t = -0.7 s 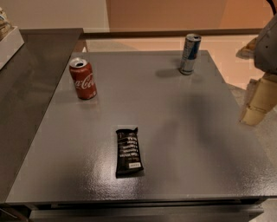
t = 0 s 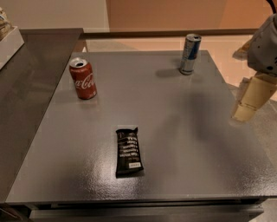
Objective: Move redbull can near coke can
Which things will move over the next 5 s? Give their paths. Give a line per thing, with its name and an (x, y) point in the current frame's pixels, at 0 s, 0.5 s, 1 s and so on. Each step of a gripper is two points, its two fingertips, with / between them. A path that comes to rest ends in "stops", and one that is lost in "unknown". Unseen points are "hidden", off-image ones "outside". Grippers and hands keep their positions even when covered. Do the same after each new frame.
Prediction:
blue and silver Red Bull can: (190, 54) (190, 54) (190, 54) (190, 54) (190, 54) (190, 54) (192, 53) (185, 52) (179, 50) (153, 55) (127, 61)
robot gripper with beige fingers: (236, 119)/(234, 55) (217, 105)/(227, 52) (199, 91)/(219, 49) (184, 78)/(212, 46) (177, 69)/(203, 45) (178, 62)/(197, 44) (184, 52)/(192, 46) (177, 52)/(185, 45) (170, 51)/(178, 43) (145, 56)/(153, 47) (119, 63)/(126, 54)

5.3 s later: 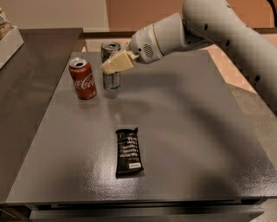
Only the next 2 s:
blue and silver Red Bull can: (111, 66) (105, 75) (103, 79) stops
robot gripper with beige fingers: (103, 69)/(110, 58) (97, 77)/(104, 66) (94, 82)/(101, 70) (93, 83)/(101, 70) (91, 85)/(103, 67)

